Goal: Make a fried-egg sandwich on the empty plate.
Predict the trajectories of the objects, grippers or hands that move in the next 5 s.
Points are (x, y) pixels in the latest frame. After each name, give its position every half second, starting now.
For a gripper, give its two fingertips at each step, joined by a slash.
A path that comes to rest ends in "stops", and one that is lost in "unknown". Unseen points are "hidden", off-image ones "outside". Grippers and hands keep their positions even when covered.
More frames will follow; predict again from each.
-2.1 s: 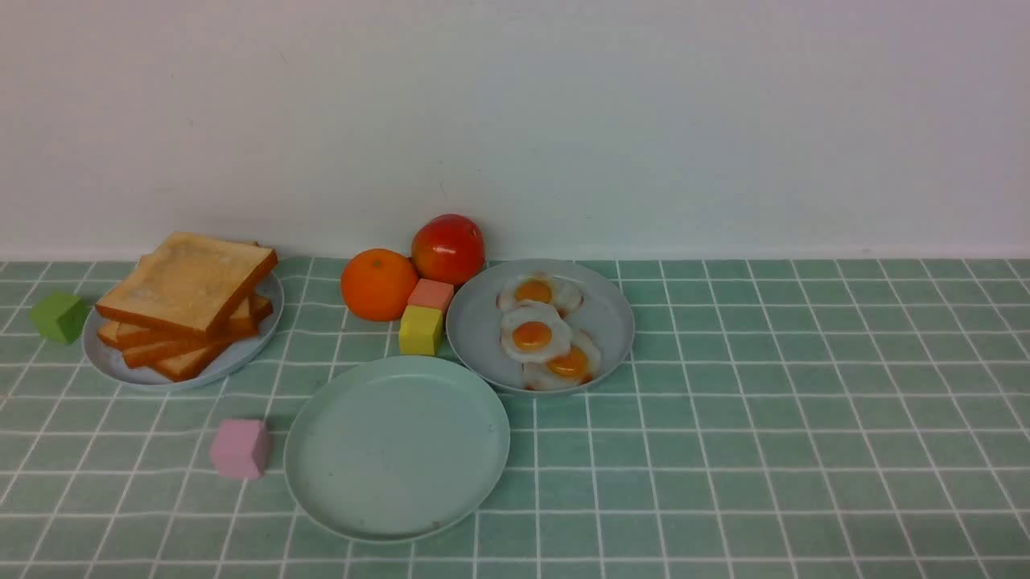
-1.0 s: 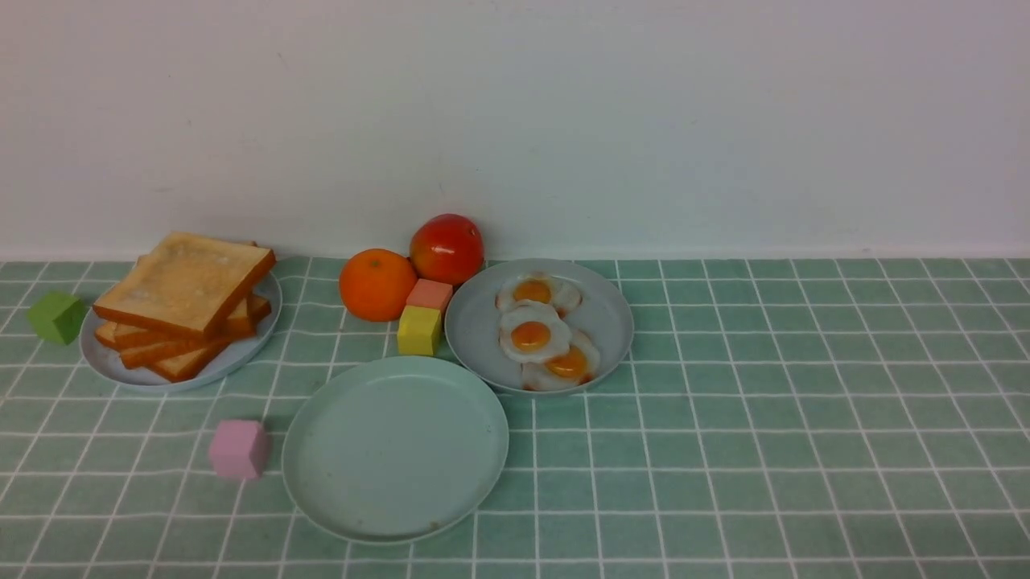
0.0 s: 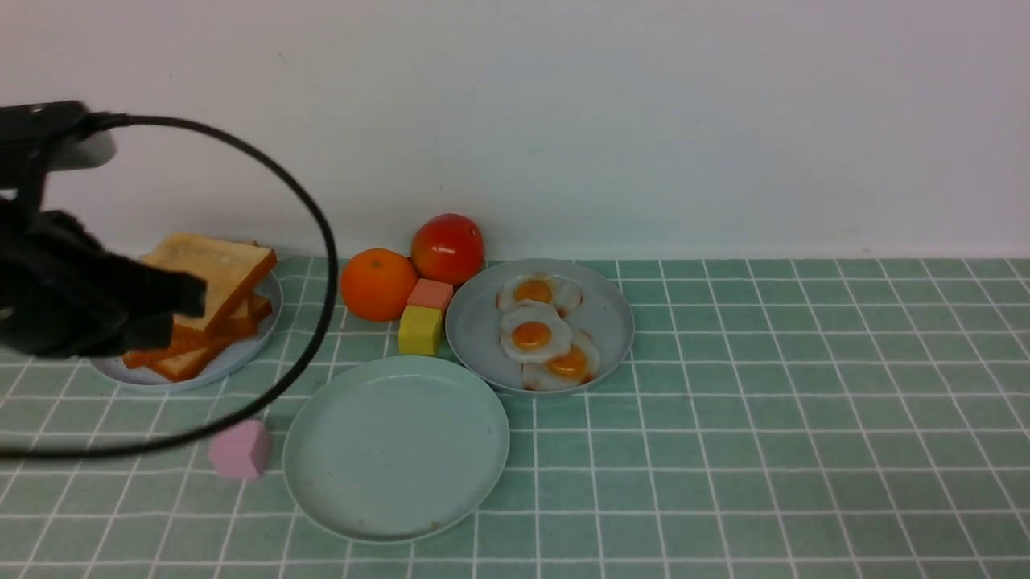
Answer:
toast slice: (187, 283) (185, 286) (183, 288) (182, 291) (249, 357) (316, 422) (361, 449) (386, 449) (394, 449) stops
robot's left gripper: (158, 335)/(164, 335) (195, 278)/(201, 278) (196, 275)/(239, 281) (207, 288)/(244, 299) (201, 267)/(205, 268) (373, 410)/(377, 412) (436, 420)/(440, 424) (433, 398)/(485, 429) (299, 328)/(299, 328) (167, 463)/(167, 463) (193, 466)/(193, 466)
robot's right gripper: outside outside outside outside outside outside outside (996, 408)/outside (667, 348)/(704, 340) (564, 322)/(601, 324) (533, 310)/(568, 316)

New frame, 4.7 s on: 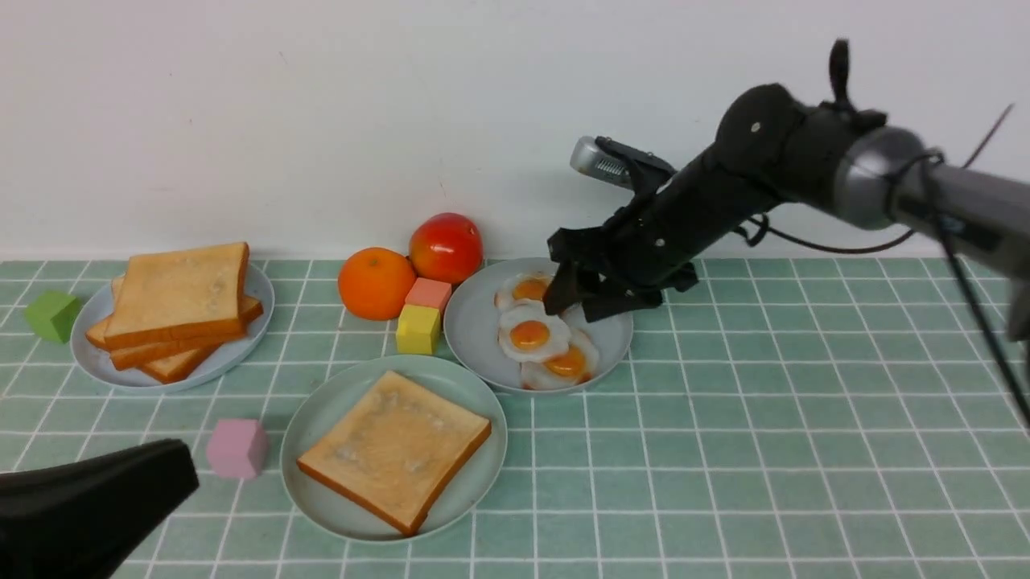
robot's left gripper: (180, 463)/(180, 463) (193, 466)/(193, 466) (193, 466)/(193, 466) (193, 466)/(193, 466) (192, 465)/(194, 466) (192, 465)/(194, 466) (191, 464)/(195, 466) (190, 464)/(193, 466) (174, 486)/(178, 488) stops
robot's right gripper: (549, 307)/(586, 314) (533, 313)/(567, 318) (533, 304)/(566, 305) (530, 316)/(563, 317) (537, 316)/(556, 315) (546, 314)/(552, 314) (556, 293)/(556, 293) (535, 318)/(536, 317) (494, 372)/(521, 326) (506, 359)/(532, 306) (506, 352)/(523, 316)

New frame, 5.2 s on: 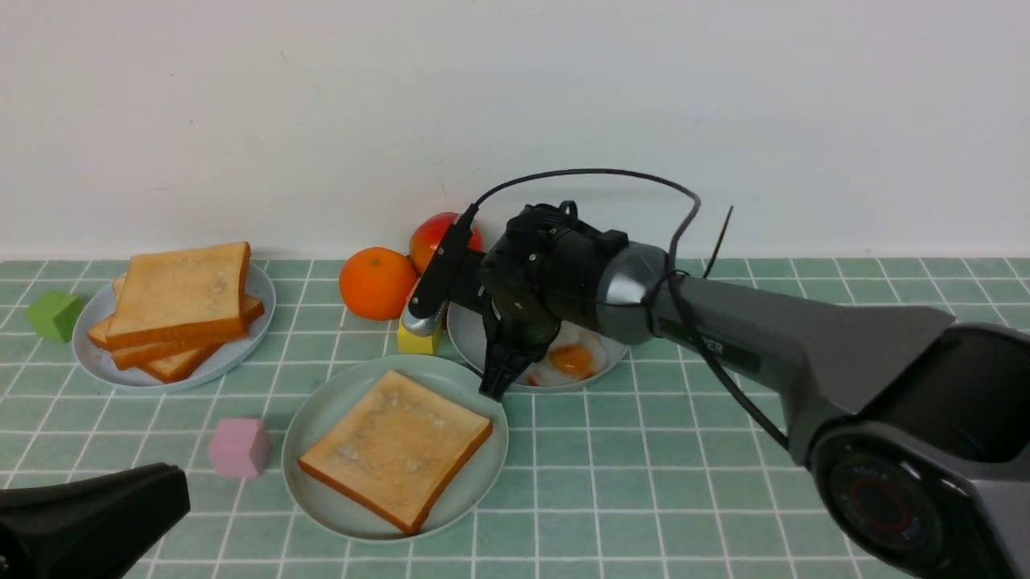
toast slice: (394, 449) (394, 449) (395, 445) (398, 436) (399, 430) stops
fried egg: (531, 335) (541, 291) (454, 349) (418, 398) (404, 412) stops
light green plate: (396, 447) (396, 447) (396, 443) (396, 433) stops
robot's left gripper: (171, 486)/(178, 489) (171, 485)/(178, 489) (169, 483)/(177, 487) (169, 483)/(176, 486) (169, 483)/(176, 486) (168, 483)/(176, 486) (170, 489)/(179, 493) (336, 476)/(336, 476) (206, 310)/(206, 310) (143, 292)/(165, 324) (158, 298)/(173, 335)
robot's right gripper: (520, 338)/(522, 333) (539, 286)/(543, 279) (380, 393)/(385, 386) (371, 427)/(376, 419) (364, 392)/(369, 384) (372, 419)/(380, 404) (379, 353)/(427, 285) (711, 215)/(712, 215) (1024, 319)/(1025, 318) outside outside

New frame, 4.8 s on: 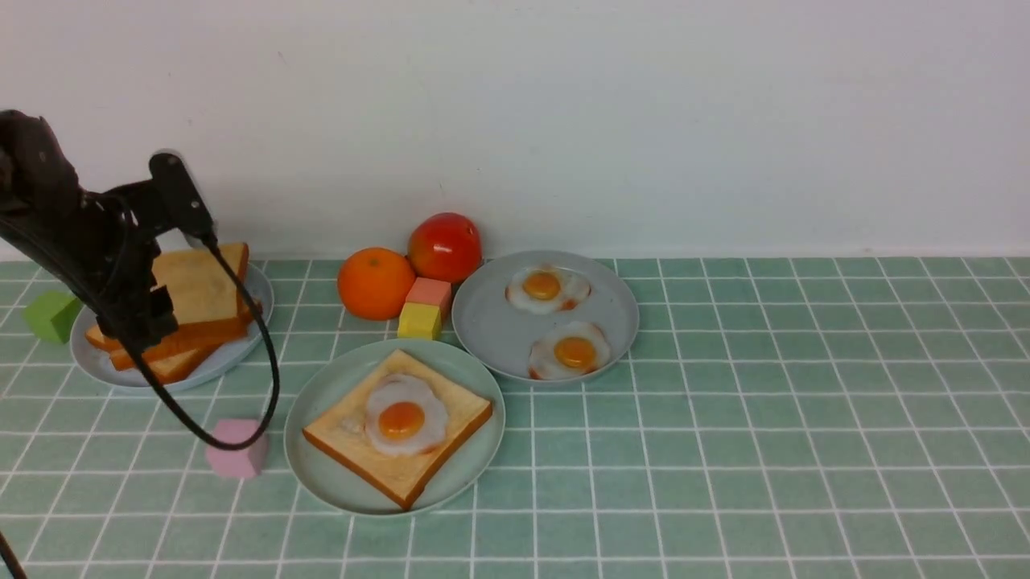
toast slice: (177, 296) (177, 296) (199, 301) (221, 307) (243, 312) (310, 360) (378, 407) (392, 415) stops
robot's left gripper: (153, 287)/(172, 328) (160, 306)/(174, 342) (168, 316)/(176, 339) (170, 323)/(174, 334) (256, 314)/(267, 320) (408, 396)/(419, 404) (419, 433)/(429, 441) (411, 422)/(454, 452) (451, 262)/(455, 263) (282, 410)/(282, 410) (262, 434)/(262, 434)

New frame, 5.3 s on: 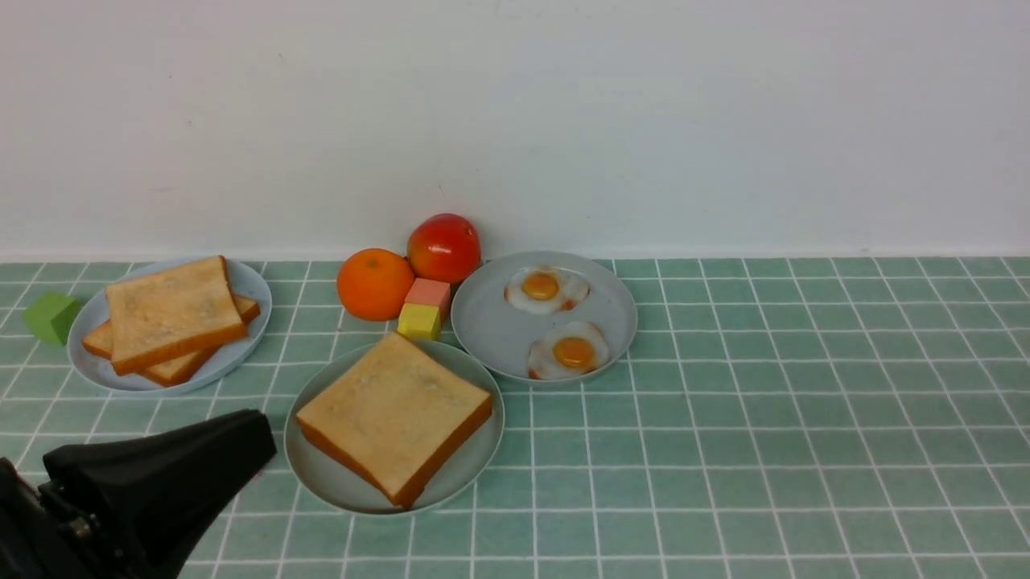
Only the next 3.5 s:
robot's left gripper: (262, 434)/(262, 434) (263, 435)/(263, 435) (263, 436)/(263, 436) (262, 436)/(264, 437) (262, 435)/(263, 436) (21, 542)/(23, 542) outside outside

